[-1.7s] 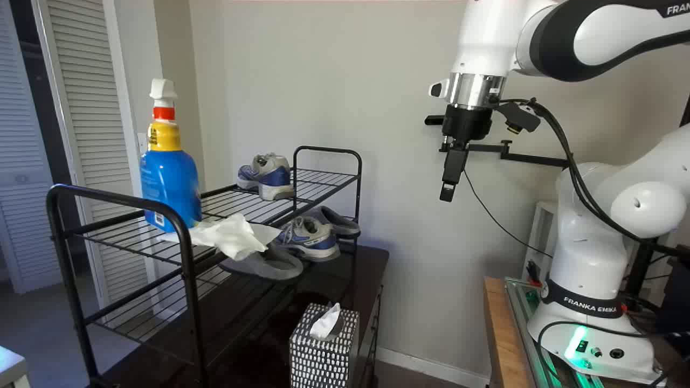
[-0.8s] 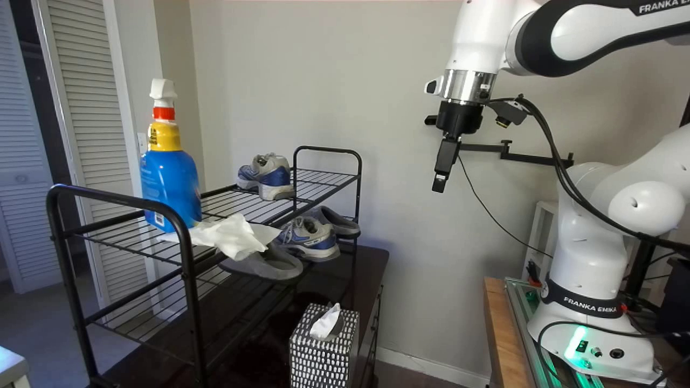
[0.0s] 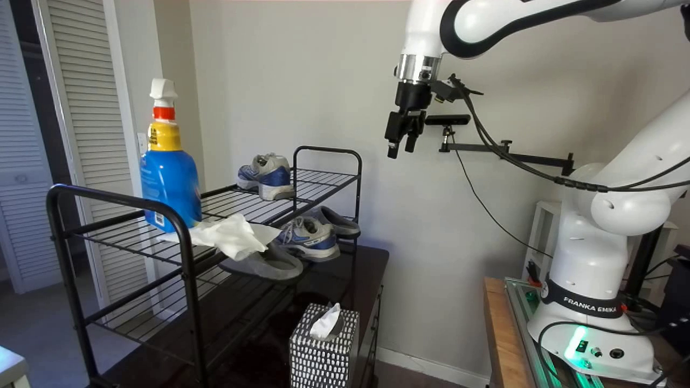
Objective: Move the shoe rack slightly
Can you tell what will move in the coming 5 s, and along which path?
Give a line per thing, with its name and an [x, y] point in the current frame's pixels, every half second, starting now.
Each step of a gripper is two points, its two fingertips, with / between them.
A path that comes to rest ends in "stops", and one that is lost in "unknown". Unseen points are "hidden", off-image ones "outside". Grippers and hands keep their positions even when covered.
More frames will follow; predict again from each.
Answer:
gripper: [408, 151]/[392, 157] [400, 151]/[381, 156] [390, 163]/[363, 165] [385, 166]/[355, 166] [382, 173]/[351, 172] [363, 179]/[335, 176] [353, 187]/[327, 184] [352, 187]/[326, 184] [352, 187]/[326, 184] [351, 189]/[325, 185] [348, 194]/[322, 190]

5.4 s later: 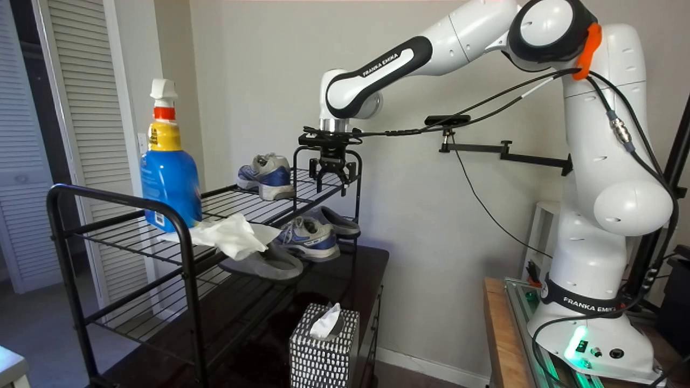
gripper: [343, 195]/[320, 192] [337, 196]/[324, 194] [337, 196]/[324, 194] [337, 196]/[324, 194] [337, 195]/[324, 194] [336, 194]/[323, 193] [334, 193]/[321, 193] [334, 193]/[321, 193] [333, 187]/[313, 186] [333, 171]/[308, 170] [358, 163]/[325, 162]

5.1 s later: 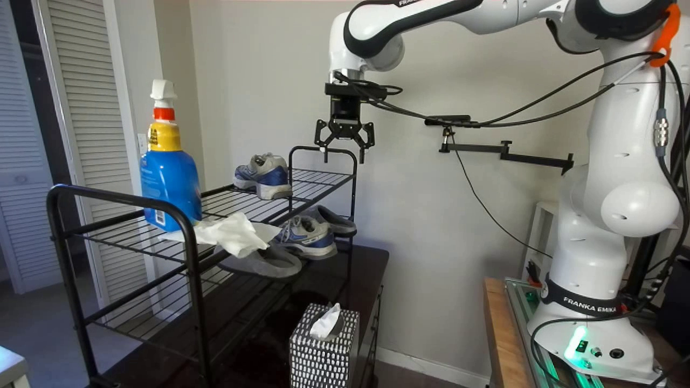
blue spray bottle: [169, 170] [169, 170] [169, 170] [169, 170] [169, 170] [169, 170] [169, 170] [169, 170] [169, 170] [163, 171] [155, 171]
crumpled white tissue: [229, 233] [229, 233] [229, 233] [229, 233] [229, 233] [229, 233] [229, 233] [229, 233] [229, 233] [221, 232] [212, 232]
gripper: [360, 163]/[328, 163] [354, 181]/[319, 182] [337, 188]/[302, 190] [325, 198]/[287, 199] [312, 208]/[274, 206] [308, 209]/[272, 206] [304, 219]/[267, 217] [295, 225]/[260, 223] [287, 229]/[265, 227] stops

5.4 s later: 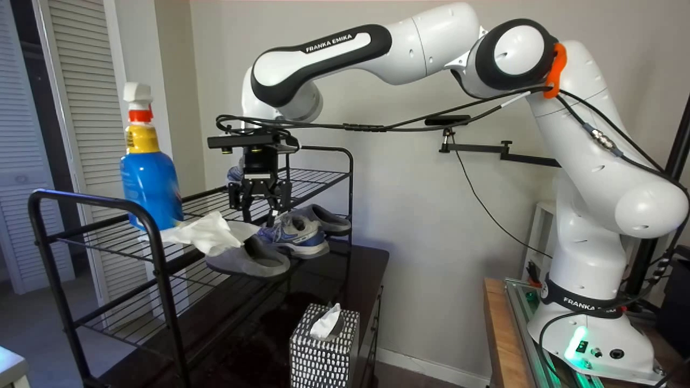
black metal shoe rack: [188, 259] [179, 258] [181, 258] [188, 259] [196, 261] [202, 262] [202, 262] stops
blue spray bottle: [149, 171] [138, 171] [141, 169] [149, 170] [157, 171] [164, 171] stops
crumpled white tissue: [205, 232] [193, 232] [196, 232] [207, 233] [218, 235] [227, 236] [229, 236] [231, 237] stops
grey slipper: [248, 258] [242, 257] [243, 257] [248, 259] [253, 261] [258, 263] stops
gripper: [271, 229]/[251, 229] [260, 231]/[239, 230] [263, 232]/[241, 231] [275, 236]/[252, 233] [280, 238]/[257, 235] [284, 238]/[261, 235] [295, 236]/[261, 234] [300, 231]/[260, 229] [291, 226]/[262, 225] [285, 207]/[247, 202] [318, 201]/[283, 200]

